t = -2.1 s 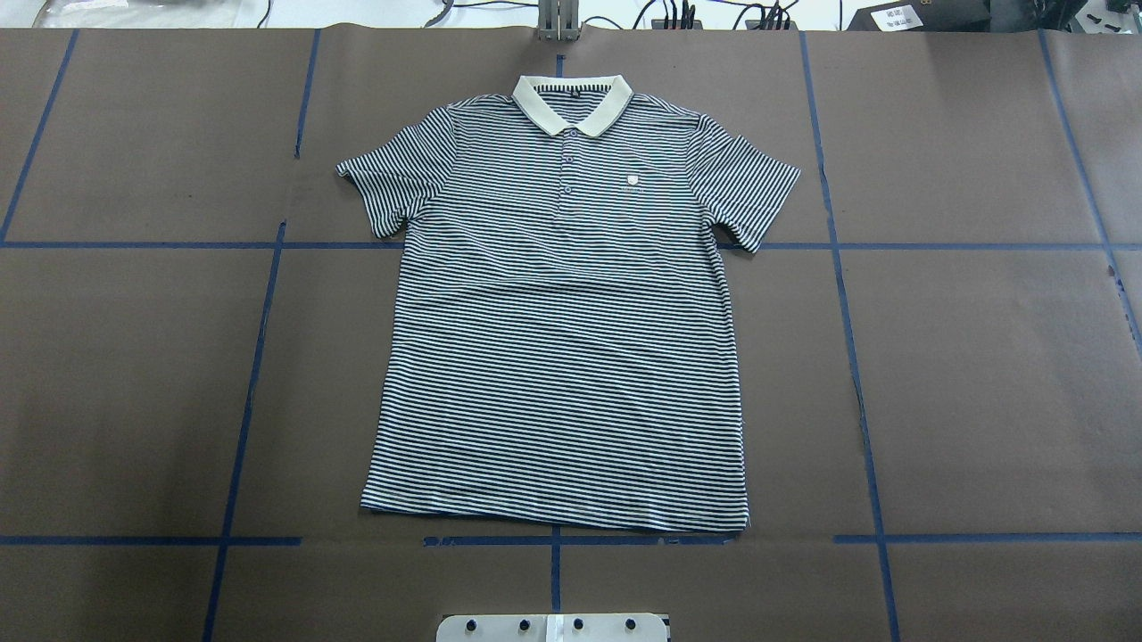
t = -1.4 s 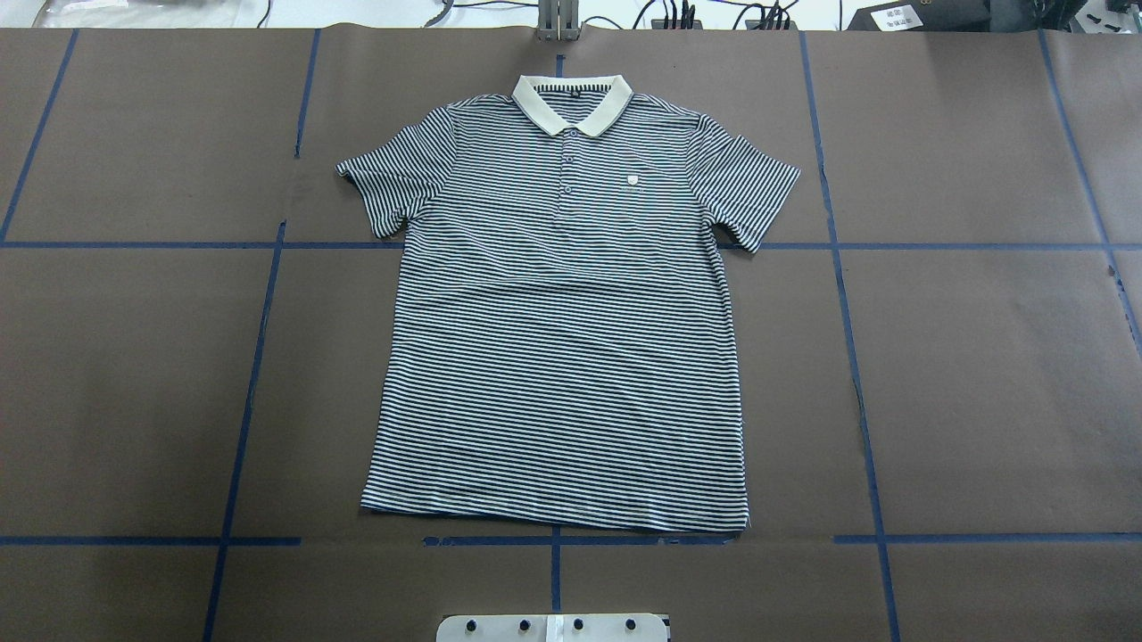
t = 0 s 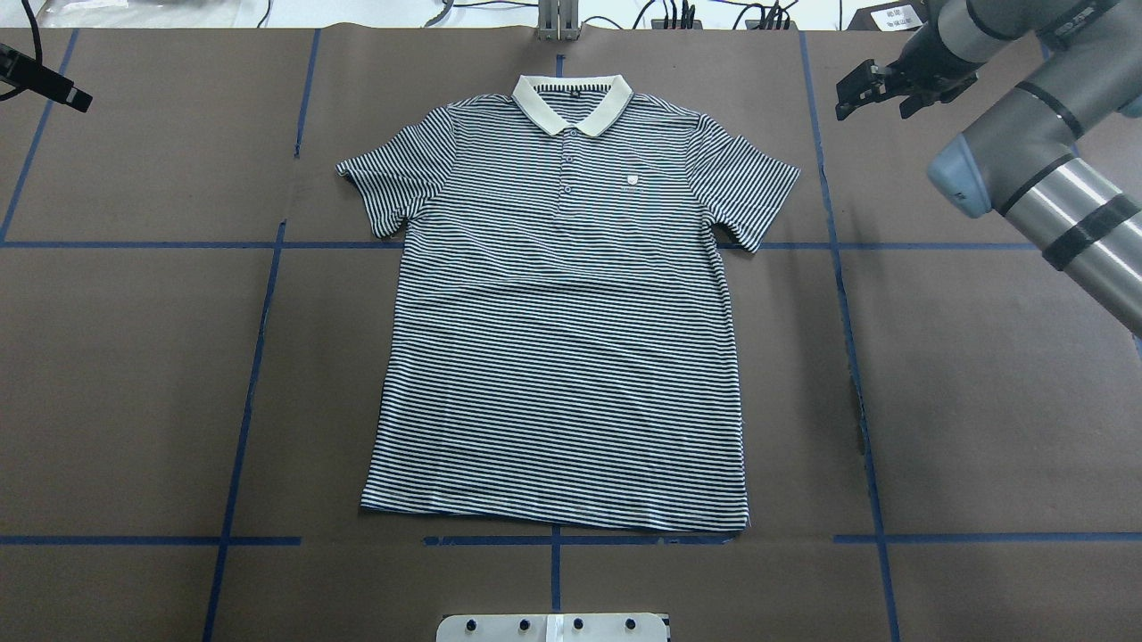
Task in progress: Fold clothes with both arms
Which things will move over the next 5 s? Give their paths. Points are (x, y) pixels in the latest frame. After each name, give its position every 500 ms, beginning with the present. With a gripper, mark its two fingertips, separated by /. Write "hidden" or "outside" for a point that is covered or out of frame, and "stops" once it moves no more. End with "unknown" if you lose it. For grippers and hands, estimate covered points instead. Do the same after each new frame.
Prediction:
robot's left gripper: (30, 77)/(86, 103) (66, 61)/(126, 81) (74, 60)/(134, 78) (73, 58)/(132, 77) (74, 56)/(134, 75) (75, 55)/(134, 74) (75, 56)/(134, 74) (75, 56)/(134, 75) (75, 55)/(135, 74) (78, 57)/(138, 76) (162, 77)/(221, 91)
robot's right gripper: (842, 115)/(900, 114) (782, 145)/(838, 143) (771, 171)/(824, 168) (766, 172)/(811, 169) (775, 176)/(787, 175) (772, 171)/(774, 171) (745, 154)/(747, 154) (678, 173)/(680, 173) (641, 155)/(643, 154) (631, 144)/(634, 144) (607, 140)/(651, 134)

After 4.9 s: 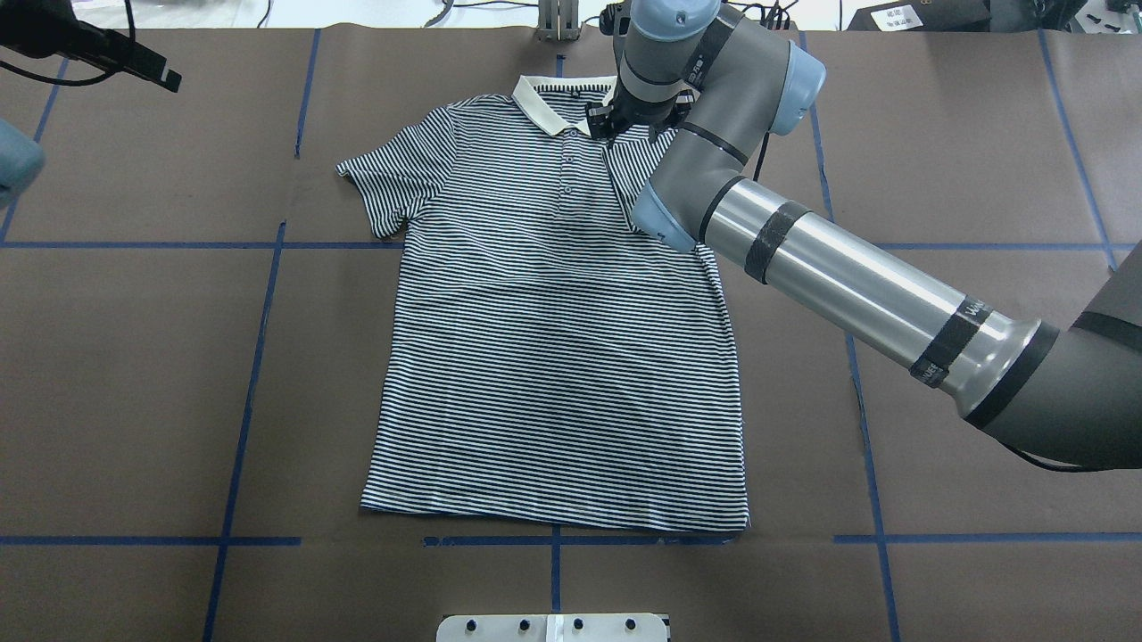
robot's left gripper: (124, 68)/(182, 85) (277, 123)/(338, 123) (318, 162)/(376, 153) (322, 169)/(379, 159) (323, 170)/(374, 160) (341, 167)/(362, 163) (363, 155)/(365, 155) (418, 127)/(419, 127) (487, 140)/(488, 139) (505, 135)/(507, 134) (492, 138)/(538, 120)
robot's right gripper: (612, 142)/(647, 137) (633, 148)/(695, 146) (681, 169)/(749, 171) (685, 174)/(754, 175) (684, 174)/(753, 175) (685, 175)/(753, 176) (688, 176)/(756, 177) stops

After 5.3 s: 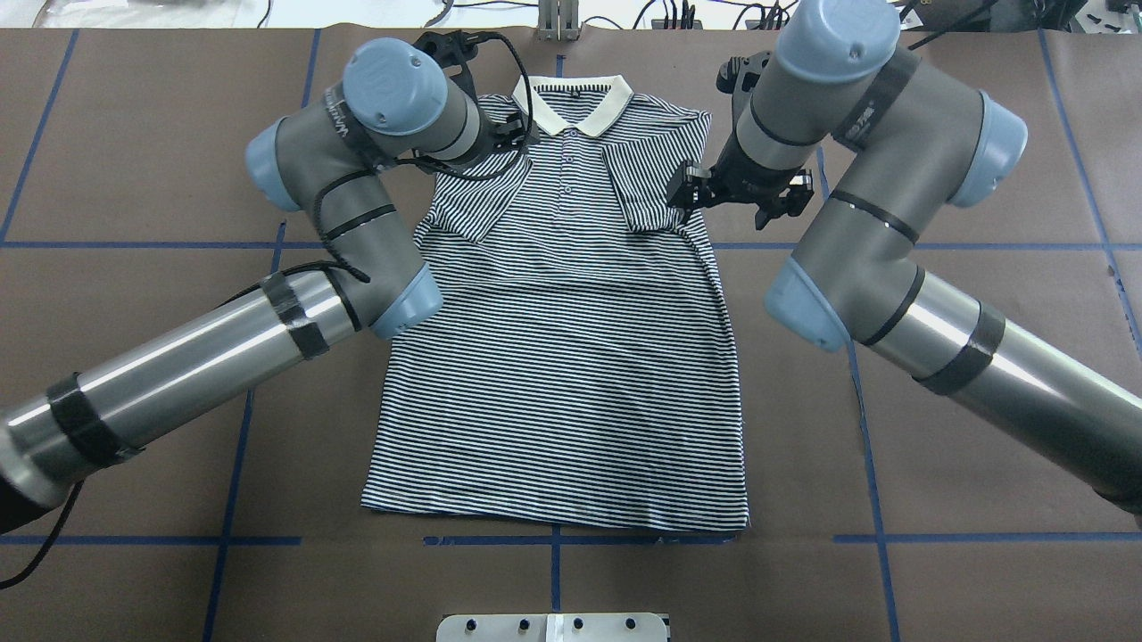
robot's left gripper: (462, 163)/(521, 148) (375, 193)/(444, 185) (359, 197)/(430, 191) (360, 196)/(432, 189) (360, 195)/(432, 188) (361, 194)/(432, 187) (361, 194)/(432, 187) (360, 198)/(431, 190) (364, 329)/(431, 306) (354, 466)/(418, 434) (354, 500)/(418, 466)
robot's right gripper: (685, 218)/(753, 223) (689, 346)/(759, 357) (682, 445)/(750, 464) (697, 477)/(765, 497) (703, 493)/(772, 512) (708, 504)/(763, 518) (730, 517)/(734, 518) (725, 509)/(728, 510) (724, 480)/(727, 480) (721, 465)/(723, 466) (719, 460)/(721, 461)

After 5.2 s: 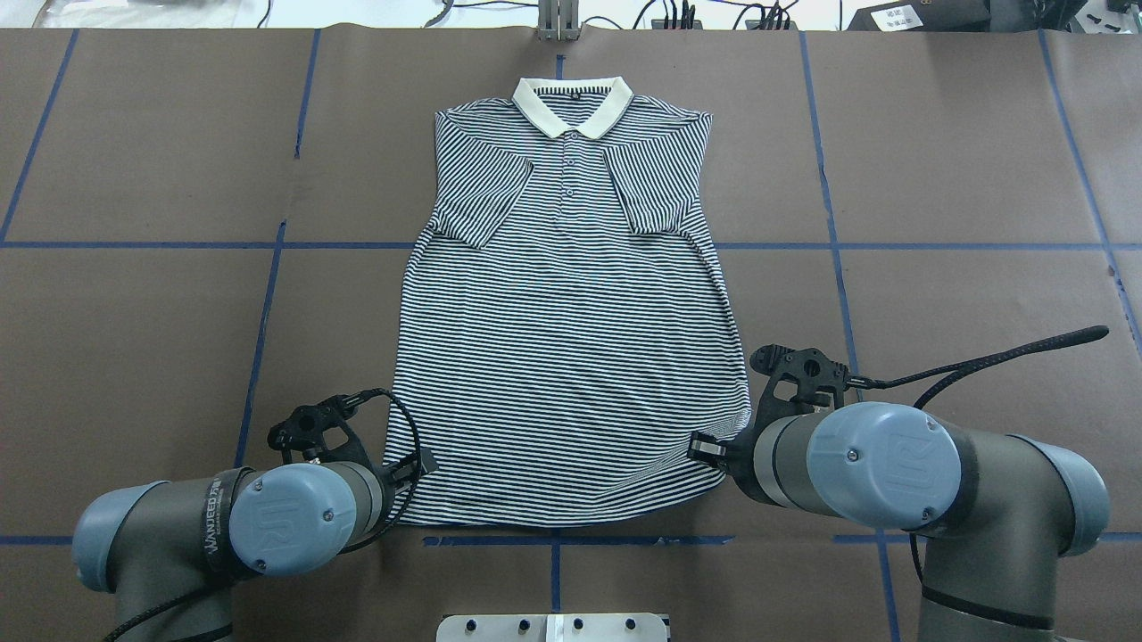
striped polo shirt: (567, 312) (567, 312) (567, 312) (567, 312) (568, 312) (569, 339) (569, 415) (568, 374) (566, 342) (562, 318) (562, 307)
robot's left gripper: (353, 502)/(417, 468) (351, 515)/(416, 482) (365, 514)/(411, 489) (393, 501)/(395, 500) (396, 498)/(398, 498) (393, 537)/(394, 537) outside (365, 592)/(367, 591) (368, 398)/(369, 398) (367, 302)/(369, 302) (373, 278)/(374, 278)
robot's right gripper: (719, 460)/(721, 460) (720, 459)/(722, 460) (722, 459)/(724, 460) (723, 458)/(725, 458) (723, 456)/(725, 457) (742, 496)/(745, 496) (766, 603)/(769, 604) (751, 499)/(754, 500) (740, 332)/(743, 332) (720, 235)/(722, 235) (704, 185)/(706, 185)

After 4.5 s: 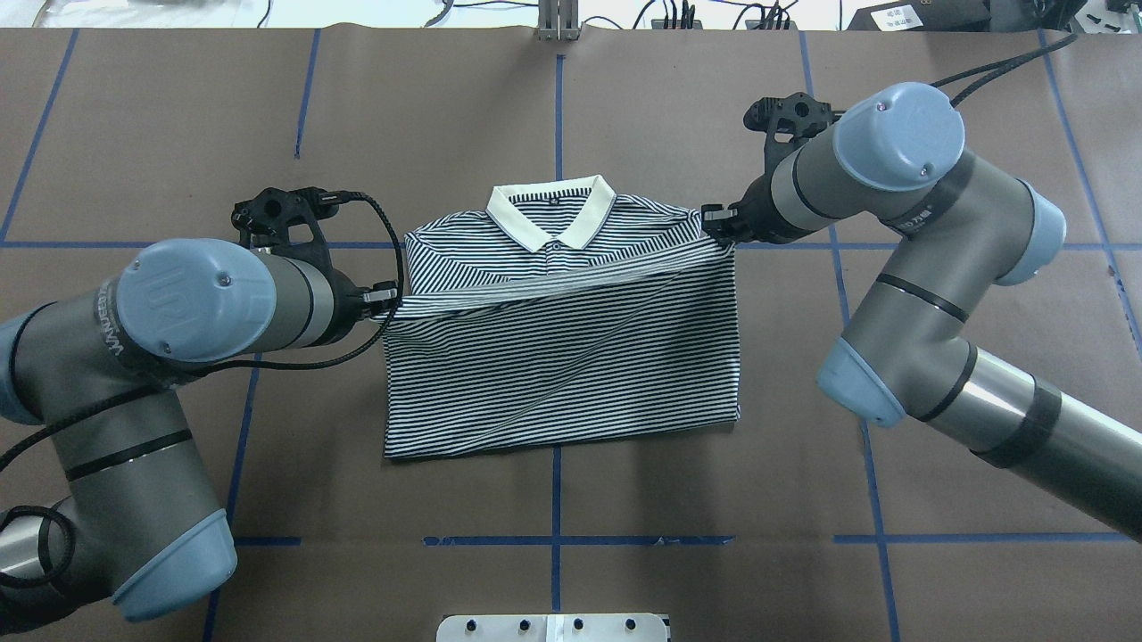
striped polo shirt: (562, 319) (562, 308) (559, 300) stops
robot's left gripper: (369, 307)/(370, 307) (371, 280)/(372, 280) (374, 247)/(375, 246) (372, 224)/(373, 223) (367, 215)/(368, 215) (367, 212)/(368, 211) (373, 211)/(375, 210) (349, 215)/(401, 200) (349, 220)/(410, 202) (356, 218)/(418, 199) (361, 215)/(423, 196)
robot's right gripper: (721, 241)/(724, 241) (704, 187)/(706, 187) (704, 175)/(706, 176) (701, 175)/(703, 175) (700, 177)/(702, 177) (700, 178)/(702, 178) (698, 178)/(700, 178) (682, 178)/(720, 182) (668, 215)/(730, 226) (676, 315)/(740, 331) (689, 352)/(753, 367)

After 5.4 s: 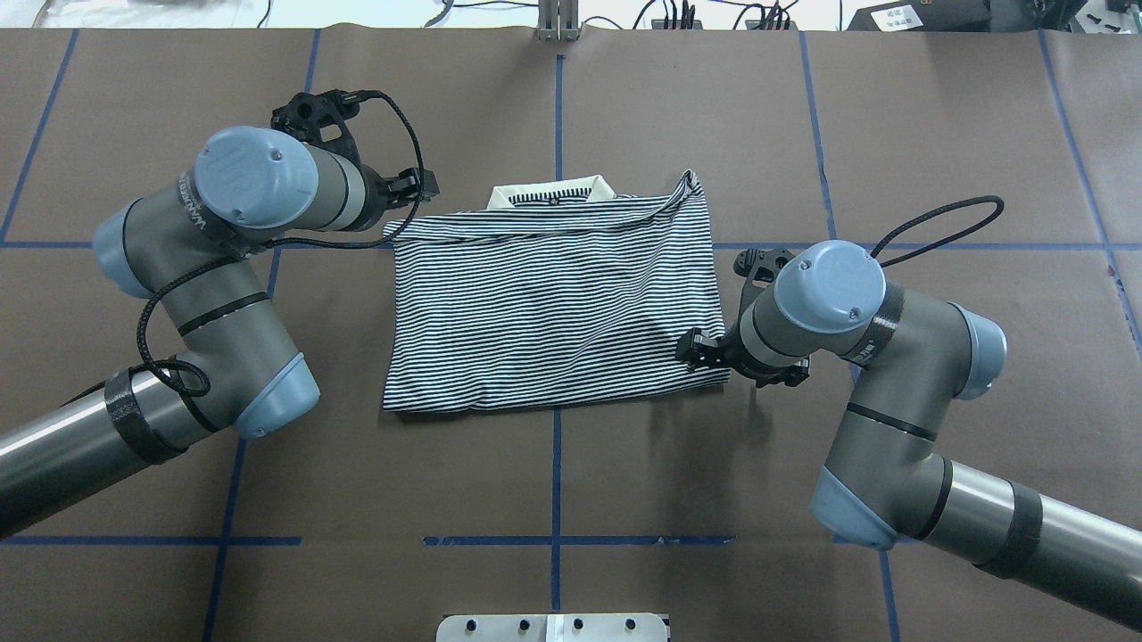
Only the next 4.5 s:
striped polo shirt: (557, 298) (557, 298) (557, 298) (582, 330) (635, 396) (656, 440) (660, 451) stops
robot's left gripper: (362, 214)/(424, 194) (361, 214)/(423, 195) (360, 215)/(422, 196) (365, 213)/(428, 194) (367, 213)/(430, 193) (371, 216)/(434, 197) (383, 273)/(450, 254) (417, 417)/(481, 384) (437, 497)/(499, 460) (435, 490)/(495, 455)
robot's right gripper: (692, 365)/(755, 379) (696, 372)/(741, 382) (711, 379)/(713, 379) (735, 395)/(736, 395) (783, 526)/(785, 526) (779, 617)/(797, 620) (749, 493)/(822, 515) (734, 384)/(809, 410) (731, 357)/(806, 384) (731, 353)/(806, 380)

